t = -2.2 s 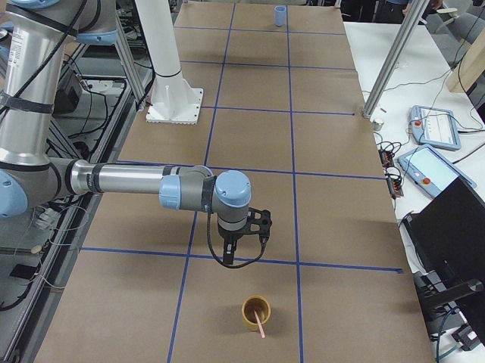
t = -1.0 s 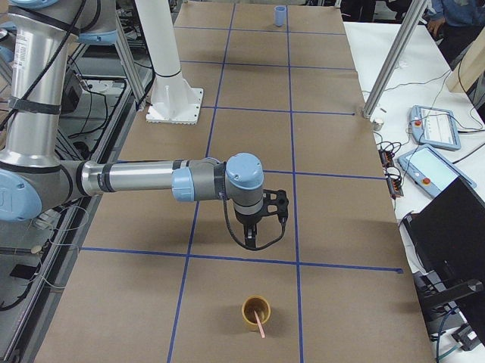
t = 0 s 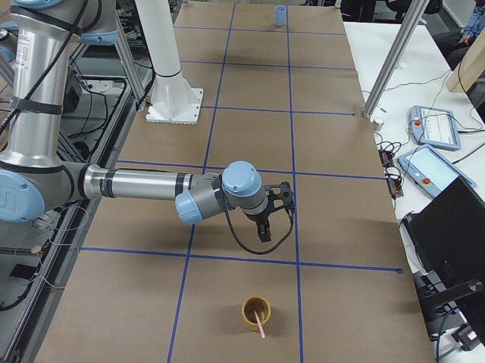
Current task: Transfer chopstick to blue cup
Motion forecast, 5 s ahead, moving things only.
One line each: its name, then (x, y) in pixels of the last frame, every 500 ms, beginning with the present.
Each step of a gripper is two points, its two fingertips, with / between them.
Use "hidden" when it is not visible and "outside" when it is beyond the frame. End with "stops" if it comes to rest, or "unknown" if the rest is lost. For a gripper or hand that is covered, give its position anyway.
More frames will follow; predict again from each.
blue cup: (280, 16) (280, 16) (280, 16) (280, 16) (280, 15) (281, 14) (282, 13) (280, 28) (280, 46) (273, 62) (267, 74)
robot's left gripper: outside outside/(283, 1) (287, 9)/(283, 17) (286, 14)/(282, 21) (281, 16)/(278, 21) (279, 18)/(279, 19) (282, 15)/(282, 15) (281, 27)/(281, 27) (281, 49)/(281, 49) (275, 65)/(275, 66) (268, 74)/(268, 75)
robot's right gripper: (264, 209)/(268, 235) (270, 197)/(273, 221) (270, 196)/(273, 220) (269, 198)/(272, 222) (267, 200)/(269, 224) (265, 201)/(268, 225) (264, 202)/(267, 226) stops

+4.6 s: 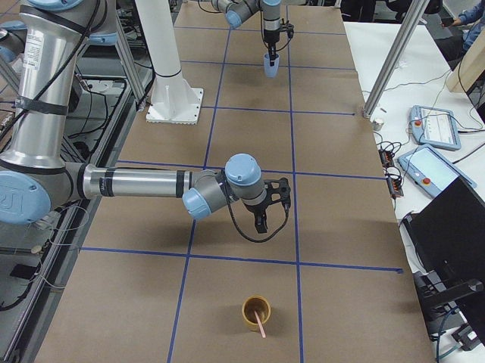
blue cup: (271, 65) (266, 76) (260, 86) (255, 97) stops
robot's left gripper: (273, 67)/(273, 68) (267, 76)/(268, 76) (263, 89)/(264, 90) (257, 100)/(257, 100) (256, 102)/(256, 103) (257, 96)/(257, 103) (263, 71)/(261, 81) (282, 40)/(277, 50) (296, 13)/(291, 23) outside/(289, 6) outside/(283, 6)
robot's right gripper: (263, 204)/(265, 229) (263, 205)/(265, 229) (263, 205)/(265, 230) (263, 206)/(265, 230) (263, 206)/(265, 230) (263, 206)/(265, 231) (263, 206)/(265, 230) (263, 206)/(265, 230) (263, 207)/(265, 231) (264, 210)/(266, 236) (257, 221)/(261, 248)

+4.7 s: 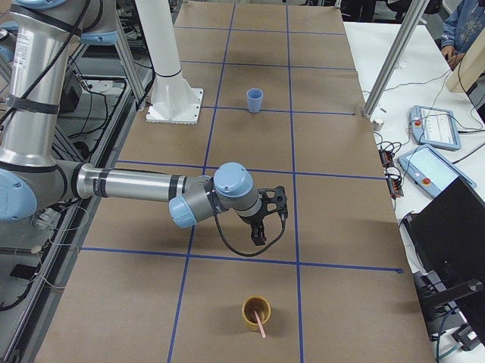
robot's left gripper: outside/(286, 6) (283, 0)/(279, 7) (281, 1)/(277, 8) (277, 1)/(273, 8) stops
robot's right gripper: (261, 214)/(264, 240) (253, 231)/(257, 259) (239, 260)/(237, 291) (241, 278)/(230, 309) (264, 300)/(249, 330) (270, 313)/(254, 340) (270, 316)/(255, 338) (270, 319)/(257, 338) (268, 323)/(255, 341) (267, 326)/(257, 340) (267, 327)/(261, 336)

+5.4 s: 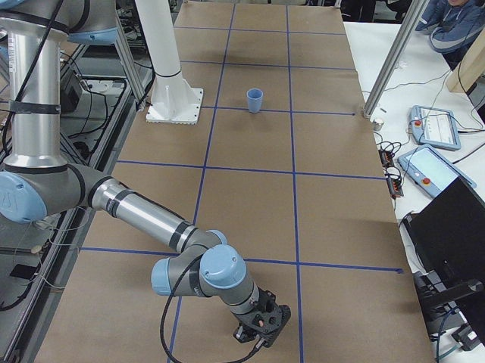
robot's right gripper: (267, 328)/(263, 334) (275, 322)/(257, 346) (276, 322)/(256, 346) (275, 324)/(260, 342) (275, 330)/(272, 333) (280, 324)/(278, 326) (283, 316)/(281, 318) (286, 320)/(284, 323) (285, 315)/(283, 318) (296, 298)/(294, 302) (325, 244)/(324, 247)

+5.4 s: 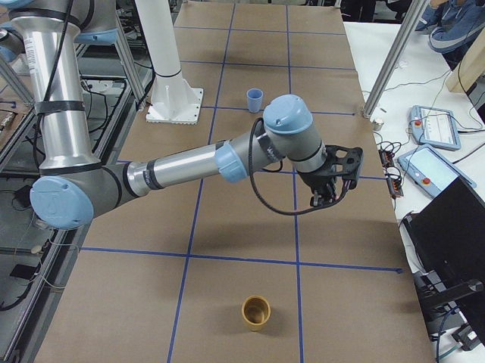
pink chopstick: hidden hidden (299, 106) (287, 93) (272, 79) (265, 85) (262, 88) (260, 89) (260, 90) stops
robot's right gripper: (334, 191)/(333, 194) (327, 143)/(326, 145) (317, 109)/(316, 111) (301, 79)/(300, 80) (286, 70)/(285, 72) (276, 76)/(276, 78) (273, 78)/(273, 79) (271, 79)/(270, 80) (271, 78)/(269, 82) (272, 68)/(268, 79) (287, 68)/(285, 81)

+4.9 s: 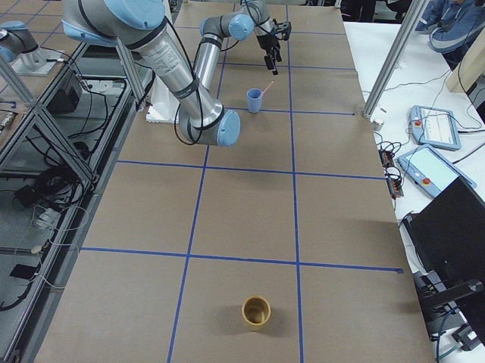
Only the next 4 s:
robot's right gripper: (281, 65)/(278, 77) (310, 89)/(312, 101) (325, 133)/(332, 148) (314, 182)/(323, 201) (274, 225)/(278, 249) (254, 237)/(255, 262) (252, 232)/(252, 258) stops

